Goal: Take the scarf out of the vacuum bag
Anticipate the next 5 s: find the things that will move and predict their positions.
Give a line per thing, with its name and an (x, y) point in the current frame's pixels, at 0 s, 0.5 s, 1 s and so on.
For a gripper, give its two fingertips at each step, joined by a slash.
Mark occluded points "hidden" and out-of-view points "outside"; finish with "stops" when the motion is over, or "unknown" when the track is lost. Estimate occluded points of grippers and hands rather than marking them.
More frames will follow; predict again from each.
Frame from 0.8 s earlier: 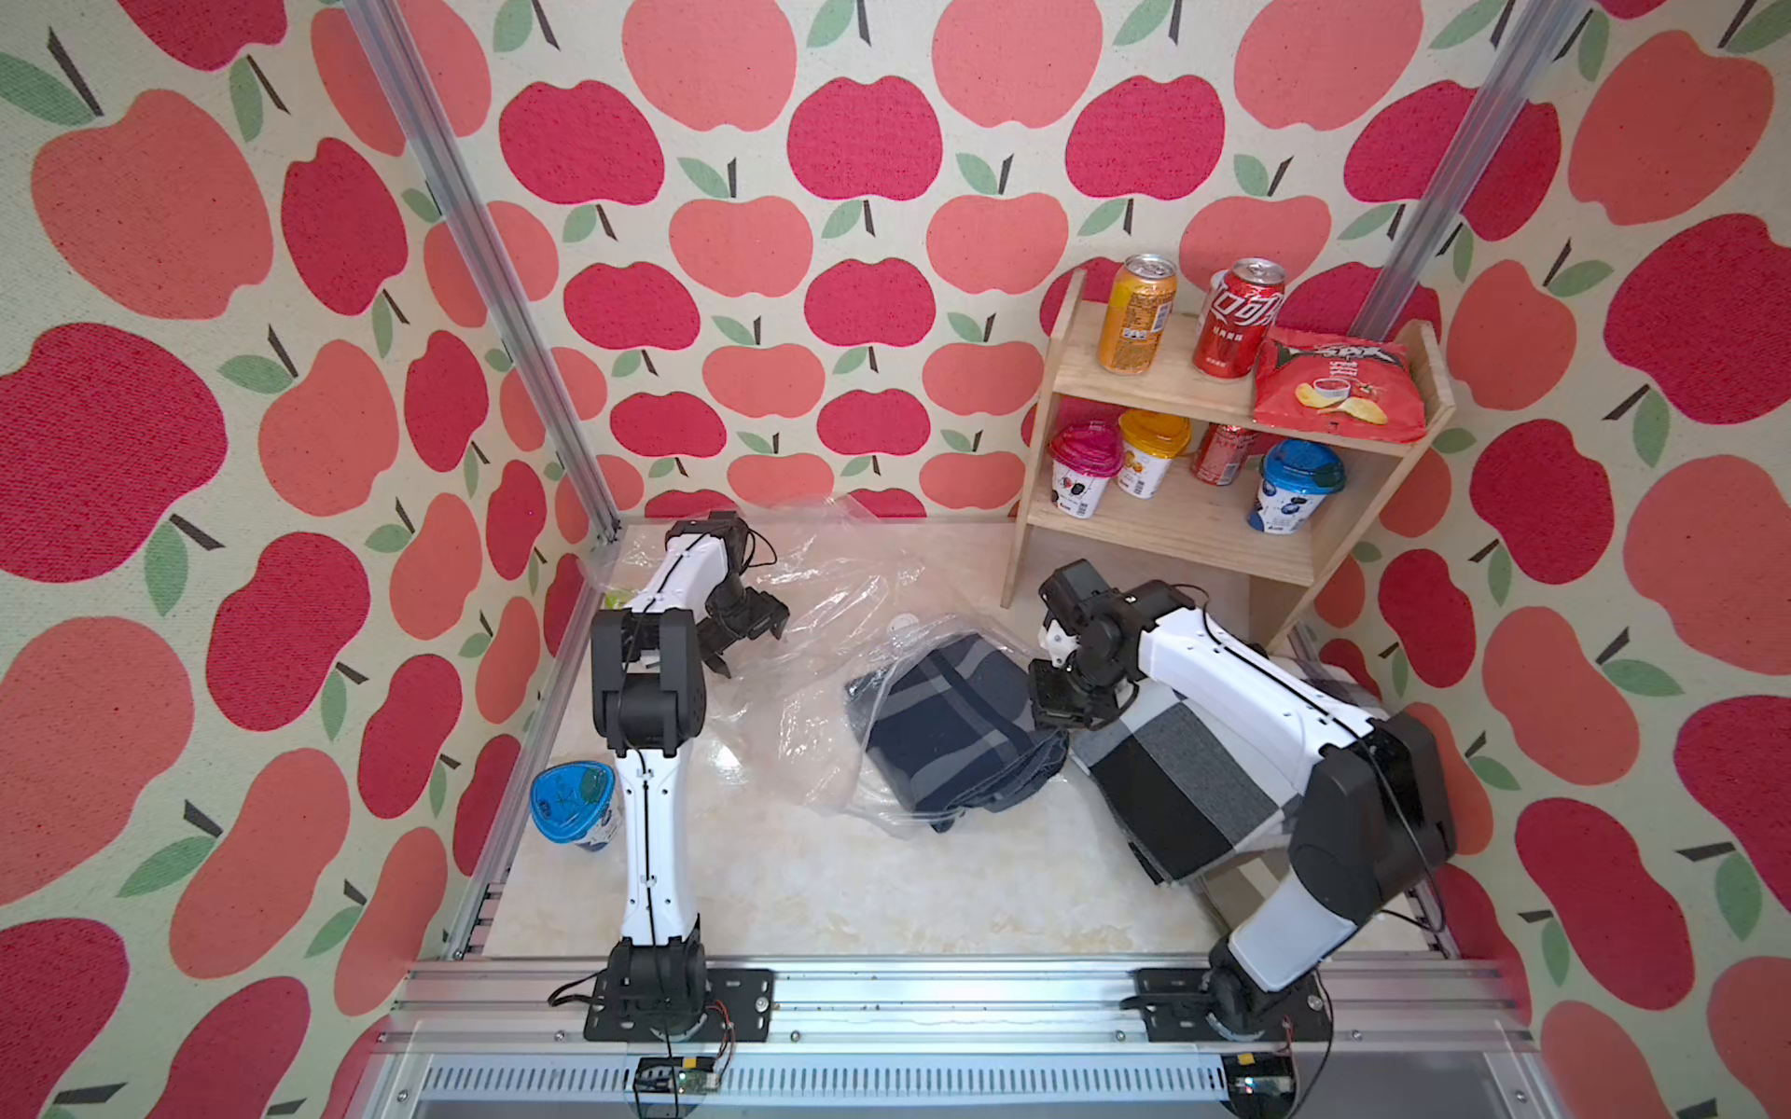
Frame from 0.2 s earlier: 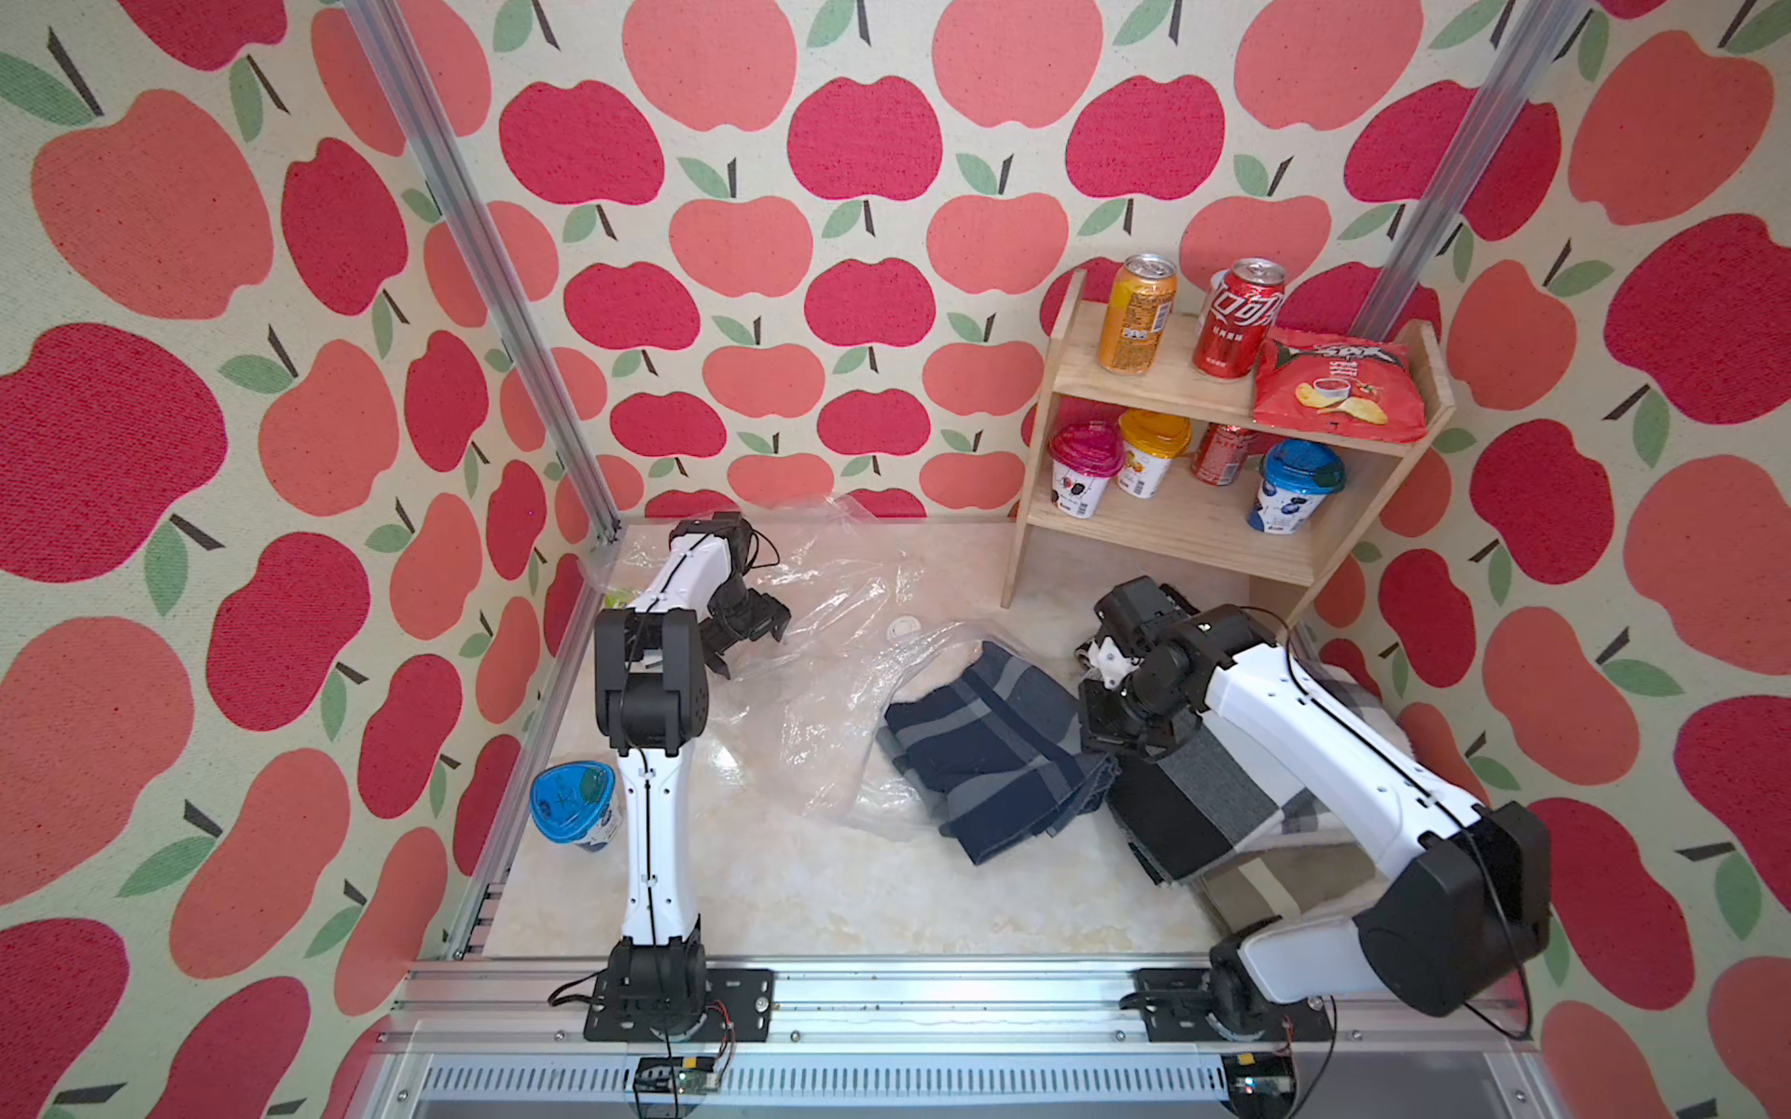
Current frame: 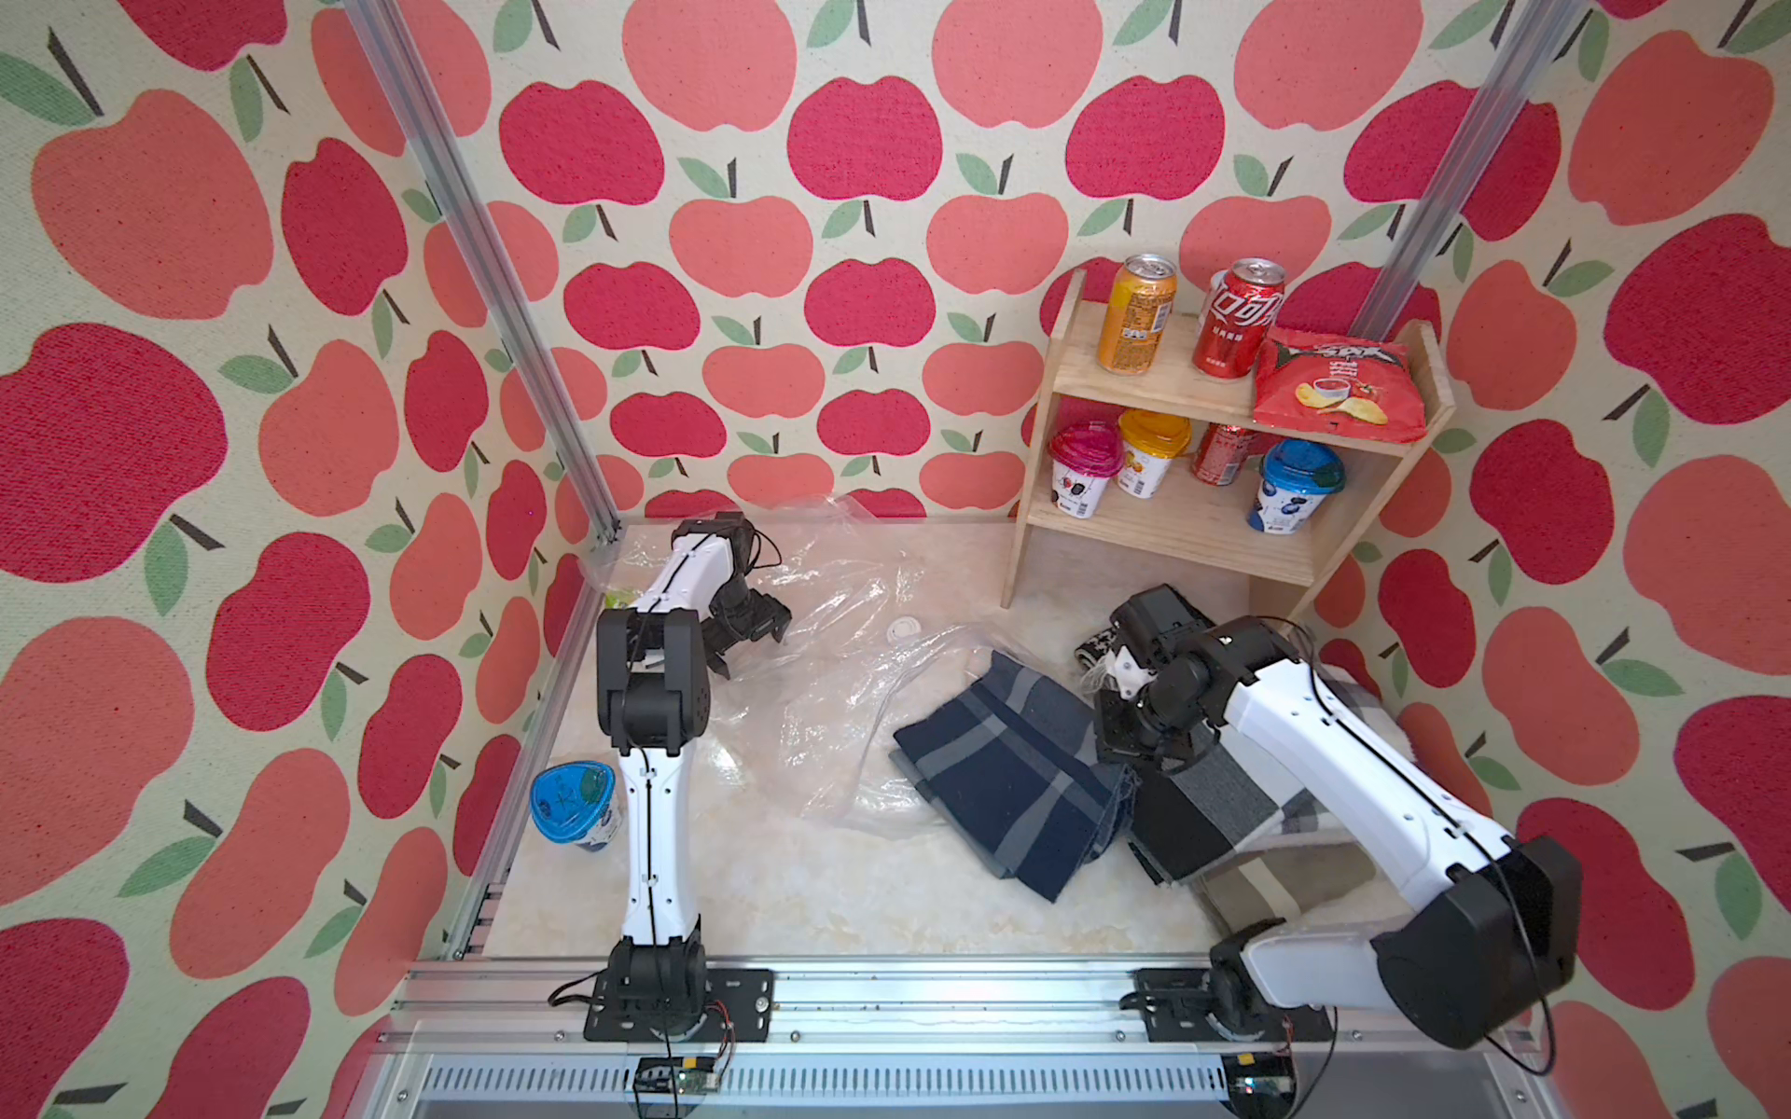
clear plastic vacuum bag: (828, 669) (828, 669) (828, 669) (828, 669) (828, 669) (828, 669) (809, 660) (775, 643) (759, 629) stops
small yellow and white carton: (638, 627) (638, 627) (638, 627) (638, 627) (638, 627) (638, 627) (634, 628) (614, 635) stops
robot's left gripper: (728, 677)/(776, 642) (737, 665)/(788, 633) (830, 562)/(898, 565) (875, 644)/(930, 679) (938, 694)/(976, 757) (924, 691)/(949, 734) (894, 641)/(896, 642) (811, 602)/(812, 602) (765, 569)/(766, 569) (768, 545)/(770, 545) (793, 547)/(795, 547)
robot's right gripper: (1101, 757)/(1105, 757) (1106, 772)/(1110, 773) (1104, 772)/(1109, 773) (1099, 770)/(1104, 771) (1092, 770)/(1097, 771) (1093, 769)/(1098, 770) (1099, 770)/(1103, 771) (1106, 754)/(1111, 756) (1105, 761)/(1109, 763) (1082, 723)/(1146, 746) (1006, 762)/(1069, 744)

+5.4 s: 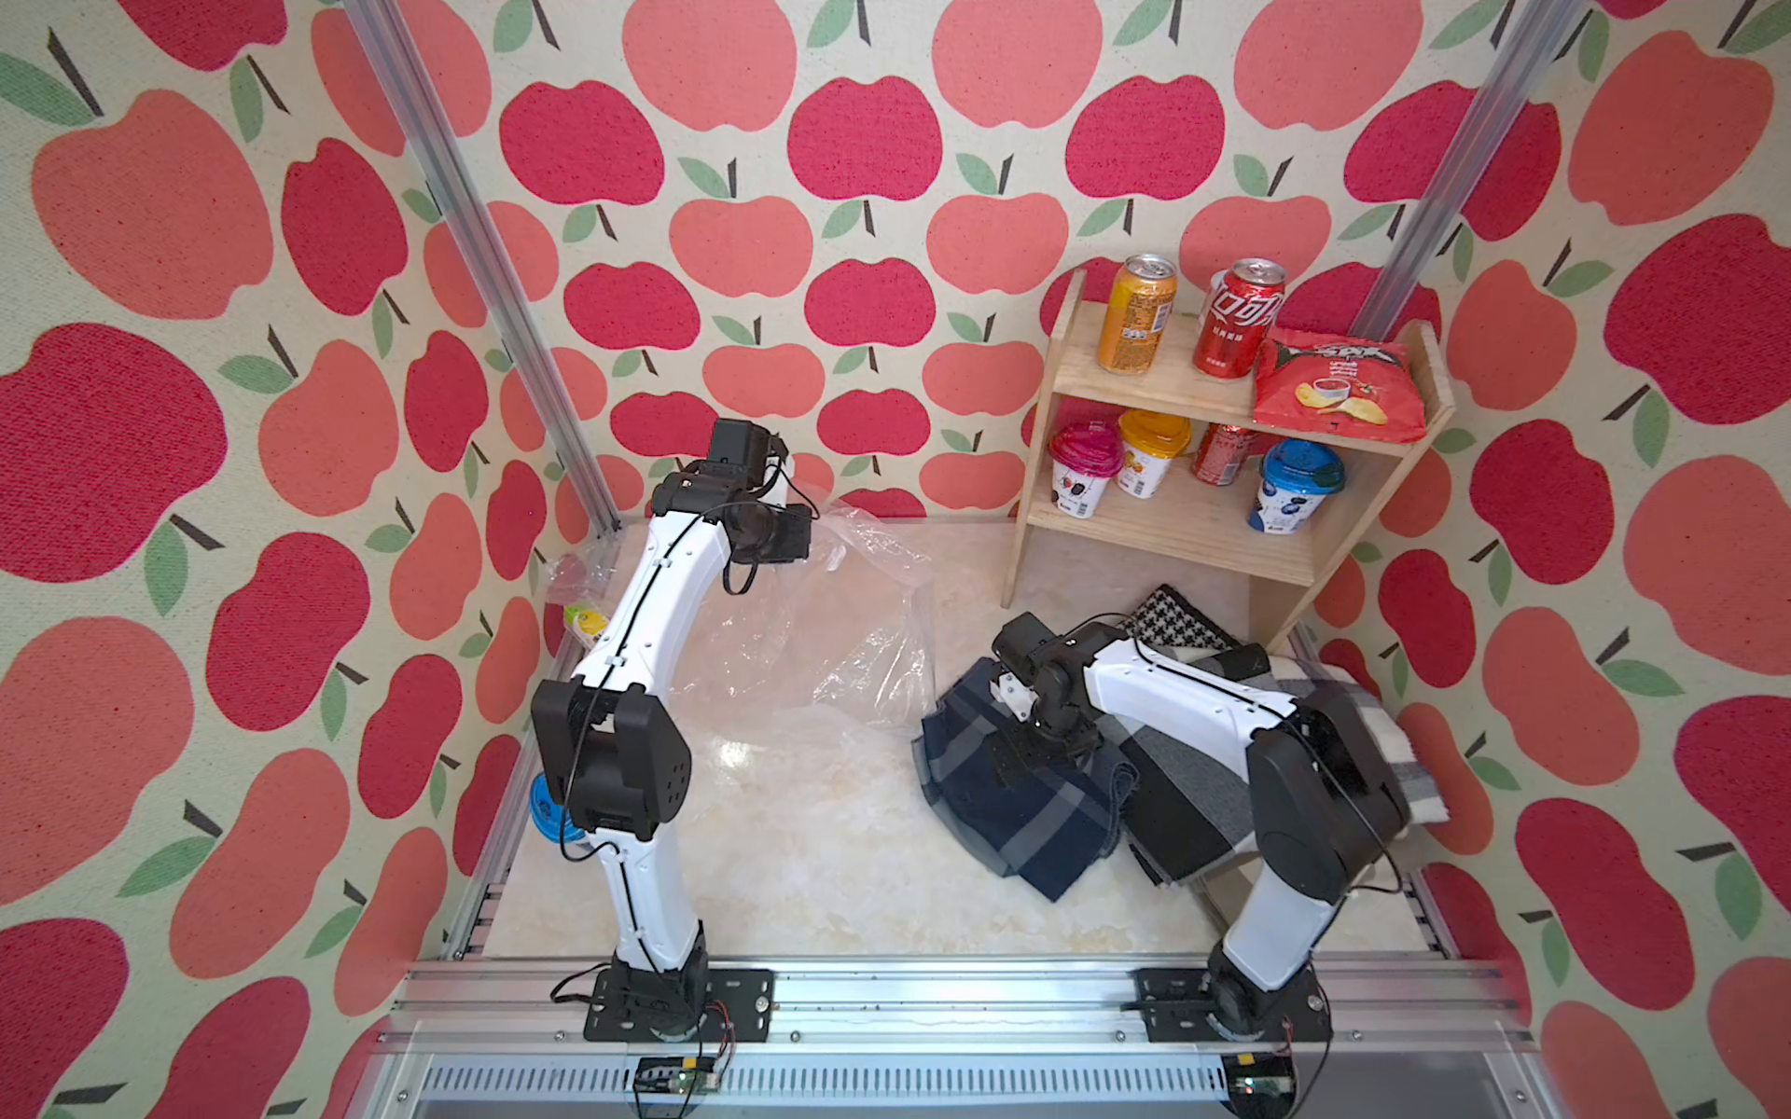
navy plaid scarf: (1021, 778) (1010, 773) (990, 744) (982, 727) stops
clear plastic vacuum bag: (750, 615) (744, 606) (747, 606) (758, 622) (773, 642) (787, 656) (792, 666) stops
robot's left gripper: (799, 545)/(800, 545) (764, 519)/(766, 519) (769, 517)/(771, 516) (811, 570)/(812, 570) (826, 586)/(841, 587) (907, 649)/(935, 665) (895, 710)/(947, 743) (676, 556)/(759, 553) (663, 681)/(732, 668) (687, 680)/(753, 678) (703, 662)/(767, 668)
robot's right gripper: (1000, 782)/(1058, 757) (989, 784)/(1048, 759) (952, 723)/(1015, 729) (945, 679)/(1002, 700) (968, 683)/(1028, 693) (1094, 677)/(1160, 688) (1115, 666)/(1180, 678) (1126, 669)/(1201, 659) (1186, 685)/(1263, 693) (1188, 688)/(1260, 698) (1146, 657)/(1213, 656)

